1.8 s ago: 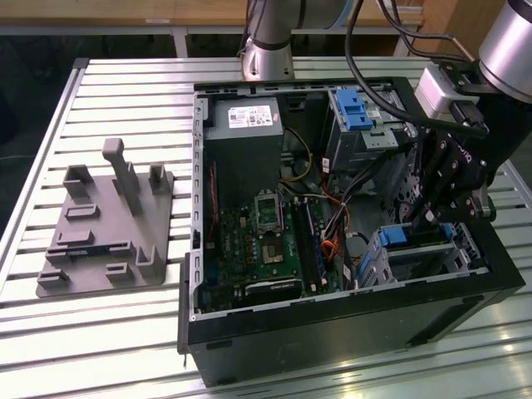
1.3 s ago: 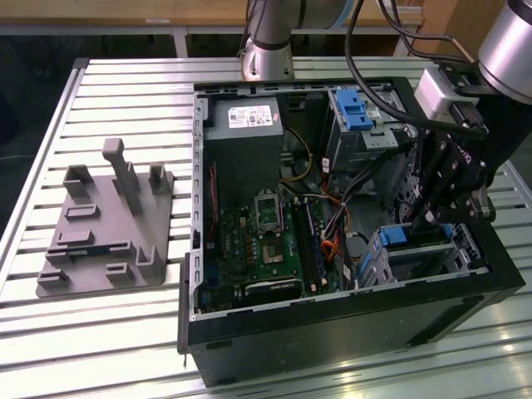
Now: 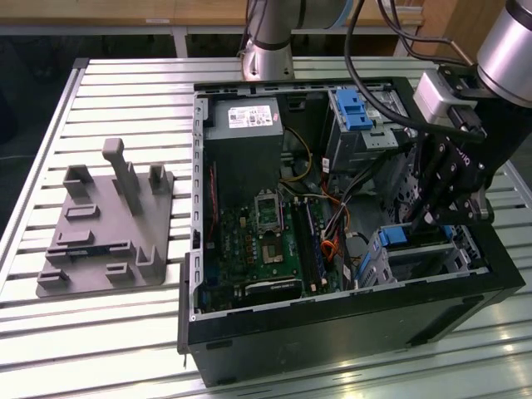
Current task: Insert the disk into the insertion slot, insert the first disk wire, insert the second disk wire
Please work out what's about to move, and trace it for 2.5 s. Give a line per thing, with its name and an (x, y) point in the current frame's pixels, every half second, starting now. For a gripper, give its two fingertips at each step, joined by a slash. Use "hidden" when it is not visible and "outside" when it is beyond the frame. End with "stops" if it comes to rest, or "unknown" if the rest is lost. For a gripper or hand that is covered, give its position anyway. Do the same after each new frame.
gripper: (425, 201)/(429, 206) (425, 202)/(429, 207) (424, 202)/(430, 209) (426, 191)/(436, 204) (431, 179)/(441, 192) (437, 166)/(448, 180)

